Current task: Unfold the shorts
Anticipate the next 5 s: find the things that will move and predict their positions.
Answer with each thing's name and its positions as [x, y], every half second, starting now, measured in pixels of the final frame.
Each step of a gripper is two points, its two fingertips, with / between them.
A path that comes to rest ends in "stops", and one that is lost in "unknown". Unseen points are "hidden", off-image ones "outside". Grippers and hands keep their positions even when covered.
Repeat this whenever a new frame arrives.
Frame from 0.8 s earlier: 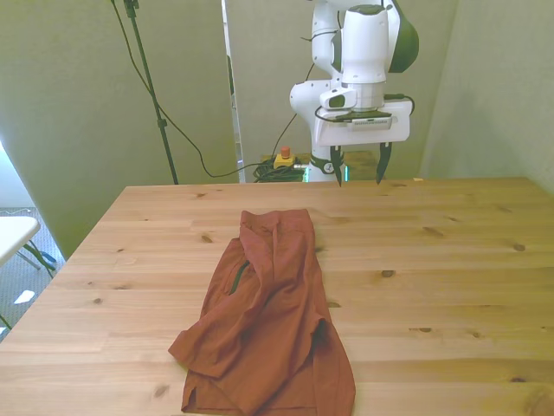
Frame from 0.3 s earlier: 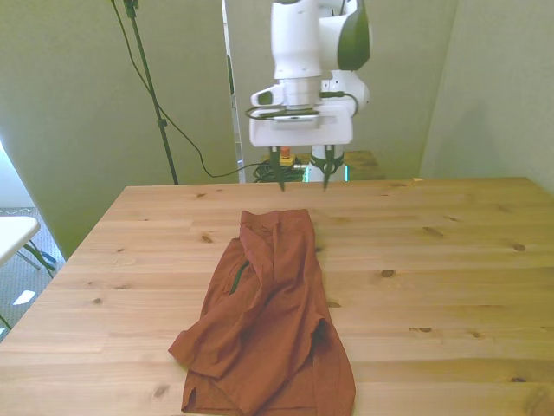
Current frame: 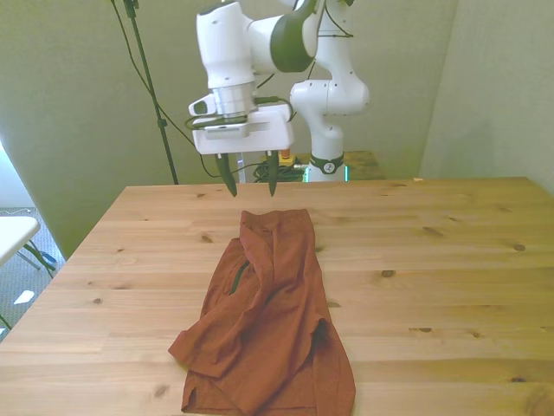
gripper: [238, 192]/[272, 192] [241, 217]/[272, 210] [262, 229]/[290, 217] [261, 224]/[284, 214] [263, 221]/[275, 215] [263, 216]/[264, 216] [249, 212]/[249, 212] [266, 201]/[266, 201] [329, 191]/[329, 191] [346, 202]/[352, 198] [370, 200]/[391, 189]

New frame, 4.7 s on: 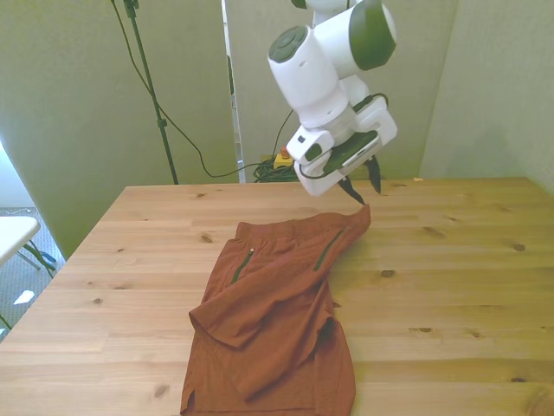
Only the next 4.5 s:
rust-orange shorts: [277, 319] [277, 320] [278, 320] [278, 321] [278, 321] [278, 321] [278, 321] [283, 321] [303, 323] [314, 325]
gripper: [362, 200]/[372, 192] [307, 221]/[338, 211] [212, 248]/[252, 254] [208, 280]/[246, 291] [204, 306]/[241, 320] [215, 313]/[237, 321] [229, 317]/[235, 319] [263, 314]/[263, 314] [400, 309]/[400, 309] [455, 299]/[458, 298]

